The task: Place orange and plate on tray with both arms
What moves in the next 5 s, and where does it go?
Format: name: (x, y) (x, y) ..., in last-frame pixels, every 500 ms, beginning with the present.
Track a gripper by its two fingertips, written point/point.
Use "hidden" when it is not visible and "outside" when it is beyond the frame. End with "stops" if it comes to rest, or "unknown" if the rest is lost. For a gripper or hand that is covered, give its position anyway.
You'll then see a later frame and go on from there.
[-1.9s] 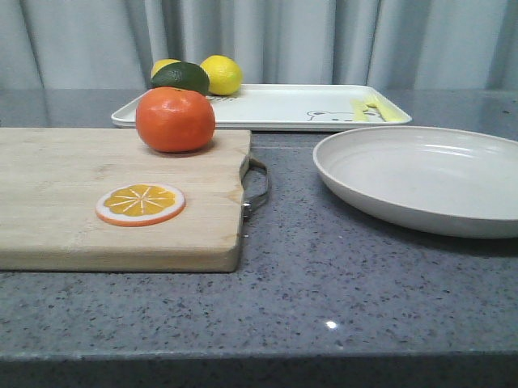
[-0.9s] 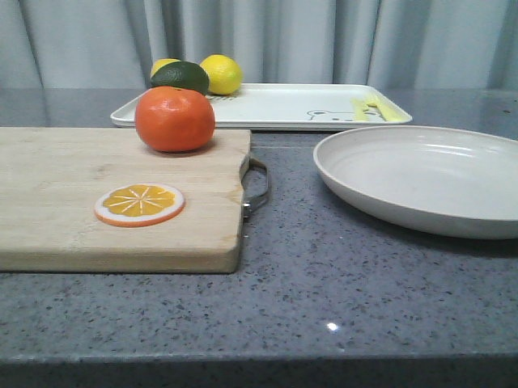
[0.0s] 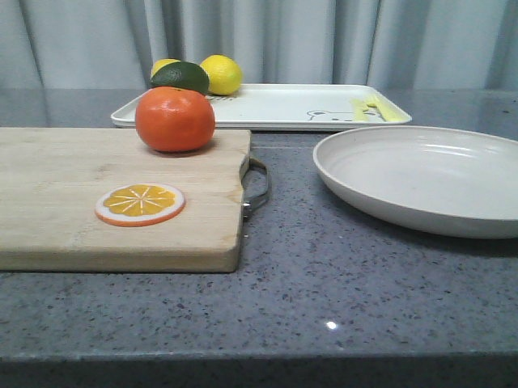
whole orange: (175, 120) (175, 120) (175, 120) (175, 120) (175, 120) (175, 120) (175, 120) (175, 120) (173, 119) (170, 115) (253, 46)
robot's left gripper: outside outside outside outside outside (129, 52)/(191, 38) (143, 102)/(203, 92) (144, 107)/(204, 98) (147, 116)/(207, 106) (155, 116)/(199, 108) (225, 42)/(270, 28)

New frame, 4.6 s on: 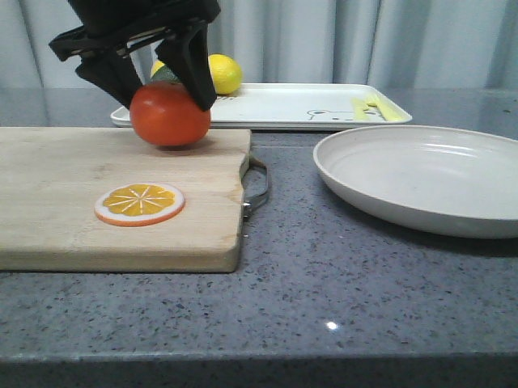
whole orange: (170, 114) (274, 29) (399, 88) (413, 123) (424, 151) stops
robot's left gripper: (158, 111)/(201, 102) (259, 28)/(307, 12) (373, 81)/(432, 70) (400, 135)/(464, 135) (394, 143)/(475, 146) (367, 105)/(443, 101) (311, 2)/outside outside outside outside outside

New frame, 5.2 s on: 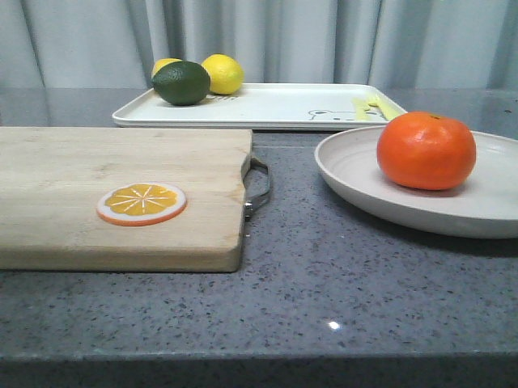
whole orange: (426, 151) (426, 151) (440, 153) (399, 125) (327, 81) (284, 79) (250, 75) (253, 74) (257, 91) (250, 91) (249, 91)
round white plate: (444, 180) (444, 180) (456, 183) (428, 150) (373, 96) (320, 93) (277, 87) (278, 80) (278, 91) (276, 99) (275, 99)
robot's right gripper: outside outside outside outside (432, 63)/(436, 65) (359, 61)/(362, 63) (340, 84)/(343, 85) (342, 78)/(345, 80) (339, 90)/(342, 91) (336, 80)/(353, 88) (378, 14)/(383, 16)

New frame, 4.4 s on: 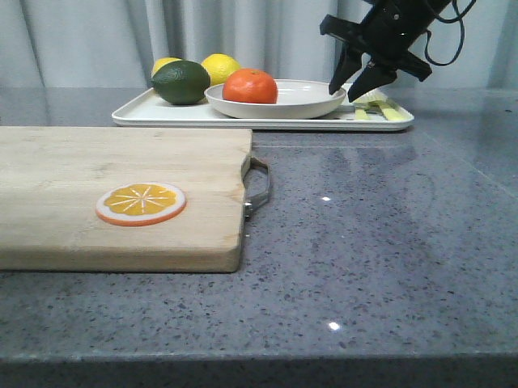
robot's right gripper: (333, 87)/(349, 95) (368, 28)/(380, 32) outside outside outside stops

